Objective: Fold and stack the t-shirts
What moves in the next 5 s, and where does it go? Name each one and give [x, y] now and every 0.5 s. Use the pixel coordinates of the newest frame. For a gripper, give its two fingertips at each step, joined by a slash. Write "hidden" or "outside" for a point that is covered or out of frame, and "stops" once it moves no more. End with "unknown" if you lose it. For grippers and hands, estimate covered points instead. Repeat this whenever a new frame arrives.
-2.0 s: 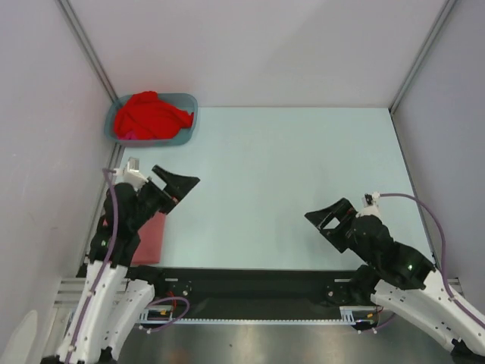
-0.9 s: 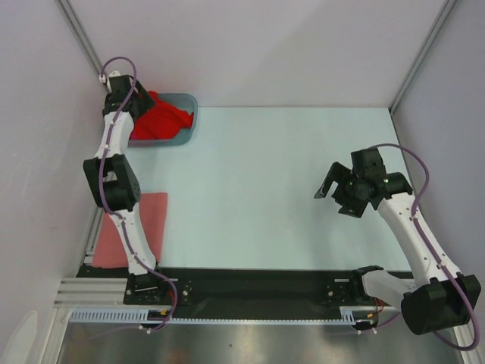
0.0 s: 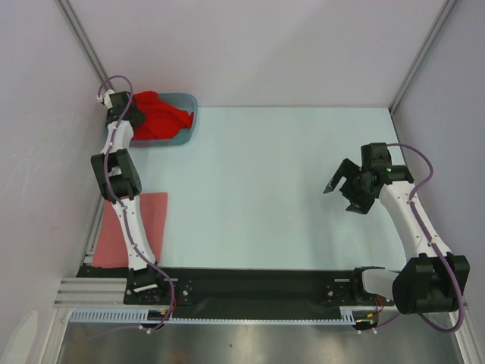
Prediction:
red t-shirt: [152, 118] [153, 117] [164, 112] [212, 141] [271, 209] [279, 224] [279, 224] [279, 222] [241, 168] [249, 173] [276, 210]
robot's left gripper: [134, 126]/[141, 119] [138, 118]/[138, 118] [154, 93]/[154, 93] [199, 83]/[201, 82] [217, 196]/[237, 196] [221, 222]/[240, 221] [230, 217]/[243, 215] [238, 213]/[238, 213] [209, 123]/[209, 123] [240, 139]/[240, 139] [306, 204]/[322, 214]
robot's right gripper: [326, 192]/[347, 208] [324, 192]/[345, 208] [322, 193]/[342, 209] [312, 195]/[334, 207] [312, 210]/[331, 219] [286, 208]/[306, 212] [282, 183]/[293, 181] [284, 181]/[284, 181] [261, 94]/[261, 94] [302, 87]/[302, 87] [381, 154]/[390, 163]

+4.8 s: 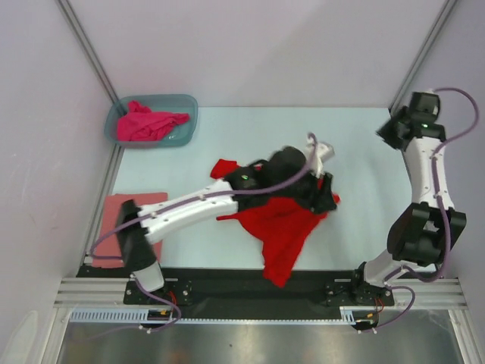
red t-shirt: [274, 210] [279, 211] [283, 211] [284, 212] [284, 212] [281, 208] [275, 199] [278, 187] [285, 183] stops
robot's left gripper: [323, 197]/[335, 206] [235, 174]/[257, 177] [210, 200]/[230, 200] [221, 181]/[231, 182] [218, 188]/[229, 189] [218, 183]/[218, 183] [189, 156]/[189, 156] [221, 198]/[231, 199] [211, 198]/[226, 199] [196, 213]/[212, 210] [192, 219]/[208, 216]
robot's right gripper: [377, 133]/[383, 138] [313, 171]/[330, 179] [302, 209]/[320, 213] [302, 205]/[319, 209] [302, 205]/[319, 209] [311, 207]/[316, 208] [303, 189]/[303, 189] [318, 161]/[326, 164] [281, 190]/[295, 190] [253, 215]/[264, 215] [259, 217]/[268, 217]

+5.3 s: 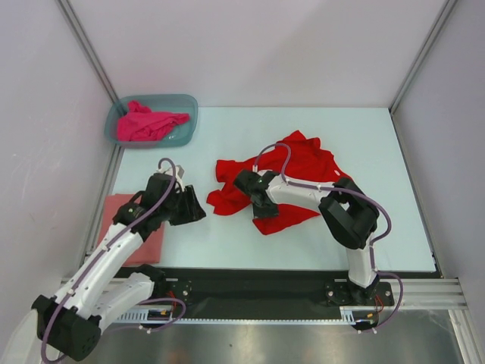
robot's left gripper: [192, 216]/[204, 214] [198, 210]/[210, 207] [198, 210]/[210, 207] [199, 211]/[210, 208] [198, 212]/[211, 209] [198, 215]/[209, 212] [193, 214]/[209, 209] [204, 202]/[214, 200] [201, 199]/[216, 198] [214, 198]/[218, 198] [212, 200]/[212, 200]
robot's right gripper: [264, 218]/[271, 217] [267, 216]/[273, 216] [267, 217]/[271, 217] [268, 217]/[270, 217] [271, 217]/[271, 217] [298, 255]/[298, 255] [300, 233]/[314, 237] [306, 209]/[319, 214] [306, 210]/[319, 215] [308, 210]/[321, 216] [311, 210]/[323, 217]

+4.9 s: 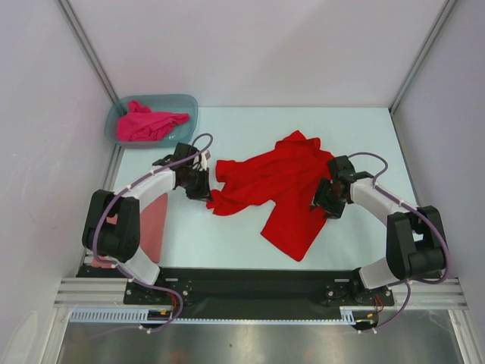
robot's left gripper: [212, 200]/[212, 200] [222, 229]/[222, 229] [197, 222]/[197, 222] [183, 227]/[209, 226] [202, 233]/[209, 227] [203, 254]/[213, 240] [203, 251]/[211, 240] [202, 255]/[211, 243] [206, 255]/[212, 246] [208, 248]/[208, 247] [191, 210]/[191, 210]
robot's right gripper: [311, 210]/[323, 216] [312, 212]/[325, 218] [315, 213]/[326, 219] [338, 207]/[349, 212] [327, 188]/[340, 191] [319, 202]/[333, 204] [323, 205]/[338, 208] [323, 205]/[337, 207] [322, 205]/[336, 208] [322, 206]/[336, 209] [332, 227]/[340, 231]

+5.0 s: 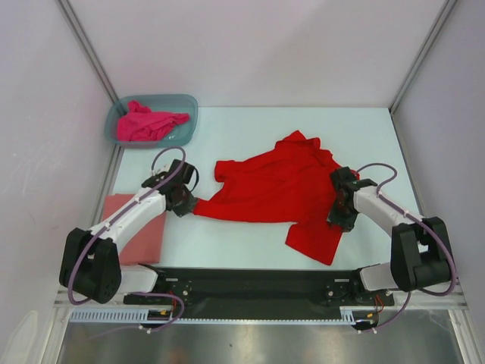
red t-shirt: [289, 195] [289, 192] [286, 187] [286, 187] [286, 187] [290, 167] [299, 134] [323, 132] [321, 200] [304, 182] [309, 115]
robot's left gripper: [191, 210]/[191, 210] [189, 197]/[189, 197] [191, 190]/[191, 190] [194, 190]/[194, 190] [195, 192]/[195, 192] [191, 168]/[191, 168] [191, 97]/[191, 97] [175, 93]/[175, 93] [115, 106]/[115, 106] [173, 63]/[173, 63] [162, 64]/[162, 64]
robot's right gripper: [332, 227]/[340, 231] [326, 214]/[334, 215] [328, 215]/[341, 220] [335, 236]/[348, 244] [337, 236]/[337, 237] [359, 159]/[359, 159] [423, 70]/[423, 70] outside outside [474, 30]/[474, 30] outside

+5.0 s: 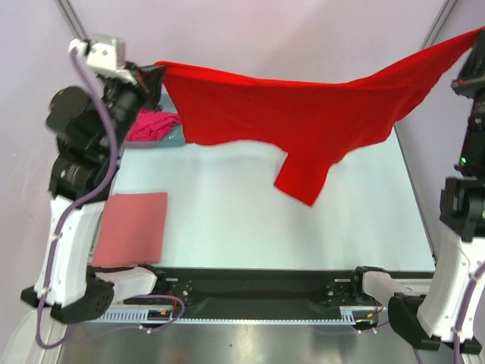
red t-shirt: [309, 115] [314, 178] [292, 215] [281, 202] [280, 192] [286, 172] [301, 128] [285, 181] [280, 198] [282, 191] [282, 189]
robot's left gripper: [162, 64]/[162, 64] [88, 107]/[88, 107] [154, 90]/[154, 90] [210, 124]/[210, 124] [212, 123]/[212, 123] [200, 114]/[200, 114] [171, 75]/[171, 75] [80, 110]/[80, 110] [151, 68]/[151, 68] [206, 114]/[206, 114] [213, 134]/[213, 134]
robot's right gripper: outside outside [459, 63]/[459, 63] [361, 104]/[361, 104] [346, 103]/[346, 103] [346, 93]/[346, 93] [435, 40]/[435, 40] outside [443, 45]/[443, 45] [357, 88]/[357, 88] [341, 105]/[341, 105]

